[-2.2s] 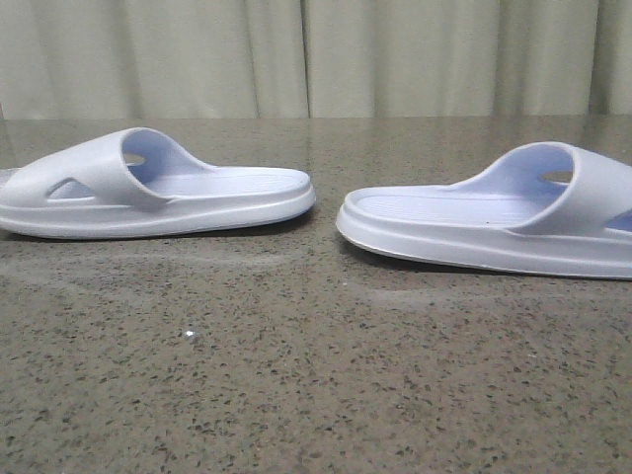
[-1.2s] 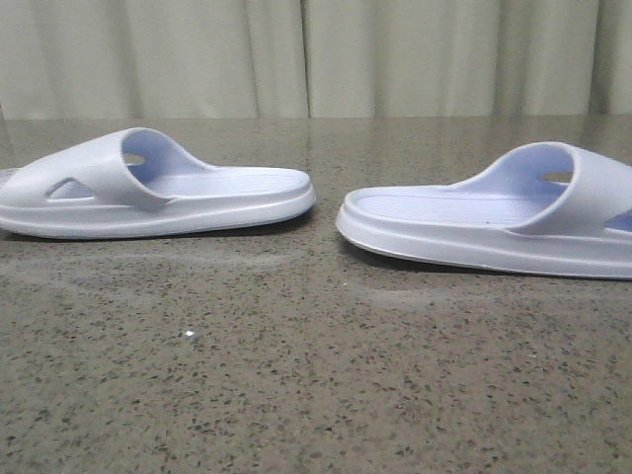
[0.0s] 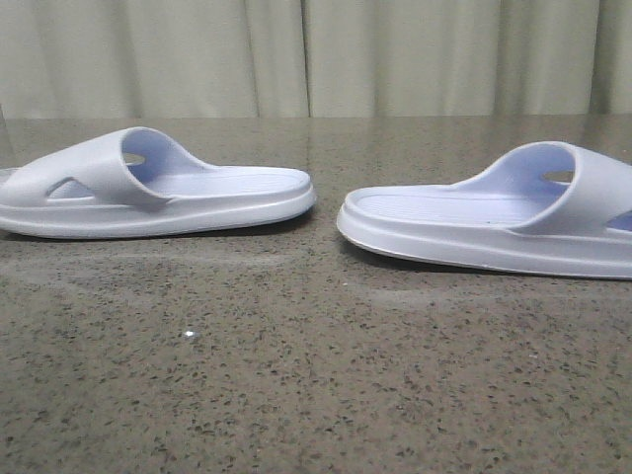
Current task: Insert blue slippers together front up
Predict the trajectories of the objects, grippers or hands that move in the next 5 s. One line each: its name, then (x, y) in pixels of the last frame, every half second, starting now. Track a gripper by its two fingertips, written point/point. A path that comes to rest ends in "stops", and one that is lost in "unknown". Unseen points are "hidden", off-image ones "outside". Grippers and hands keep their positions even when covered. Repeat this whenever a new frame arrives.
pale blue slipper: (150, 192) (150, 192) (150, 192) (150, 192) (150, 192) (150, 192) (152, 191) (155, 191) (159, 189) (165, 183) (168, 103)
black gripper: outside outside outside outside outside outside (18, 156)/(1, 231) (30, 161)/(3, 232) (41, 165)/(6, 228) (41, 164)/(13, 202) (27, 90)/(12, 121)

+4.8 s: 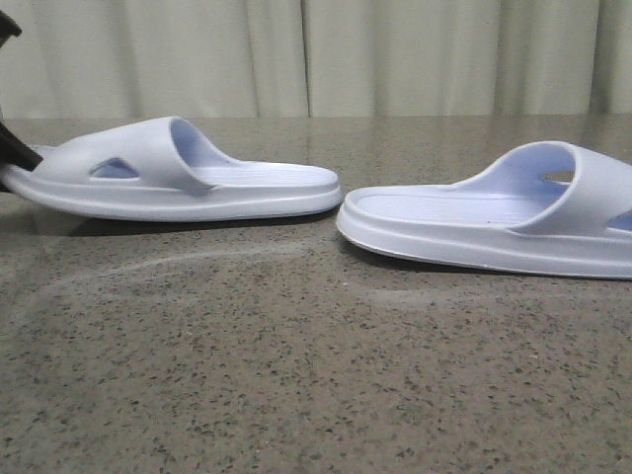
pale blue slipper: (168, 180) (169, 59) (173, 30) stops
pale blue slipper: (512, 217) (512, 217) (512, 217) (512, 217) (512, 217) (512, 217) (509, 217) (500, 216) (500, 197) (504, 84) hidden
black gripper: (41, 163)/(16, 190) (19, 48)/(10, 83) (12, 19)/(10, 57) stops

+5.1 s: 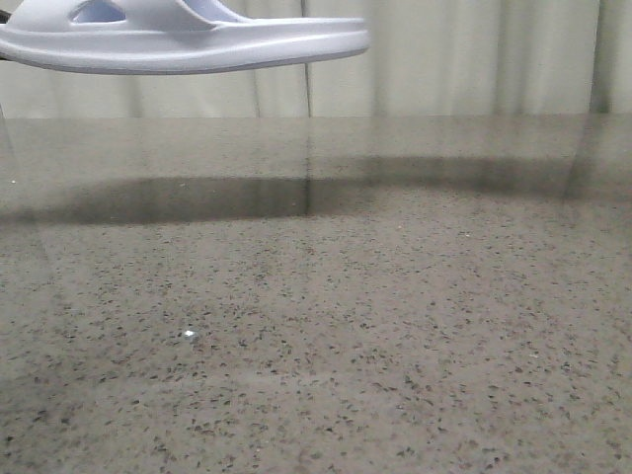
pale blue slipper: (175, 33) (207, 18) (212, 6) (252, 10) (269, 33) (257, 63) (250, 72) (271, 21) (284, 16) (250, 74) (258, 167)
pale blue slipper: hidden hidden hidden hidden hidden (380, 30) (376, 26) (341, 2) hidden (400, 26) (417, 121)
black gripper: (13, 18)/(10, 57) (37, 3)/(39, 43) (62, 0)/(60, 23) outside outside (126, 0)/(105, 27) (126, 0)/(102, 26) (104, 0)/(79, 0) outside (100, 34)/(79, 68) (122, 111)/(95, 141)

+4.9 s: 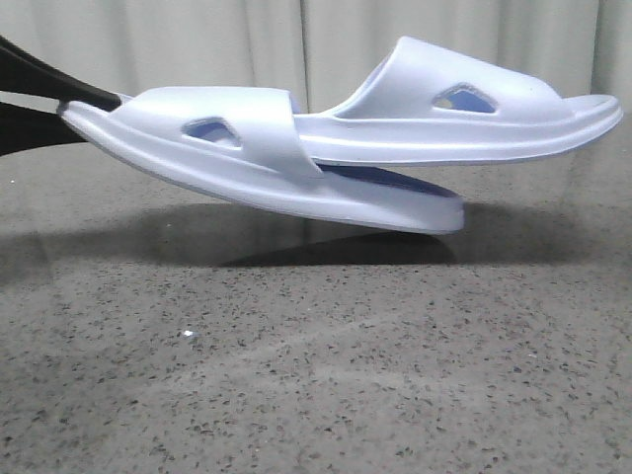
pale blue slipper: (257, 163) (263, 182) (257, 183) (259, 187) (262, 192) stops
pale blue slipper: (420, 118) (407, 129) (395, 132) (398, 141) (400, 150) (399, 150) (396, 149) (394, 147) stops
black gripper: (120, 103)/(93, 133) (130, 138)/(103, 168) (127, 146)/(100, 175) (126, 123)/(98, 165) (124, 99)/(97, 156) outside outside outside outside outside outside

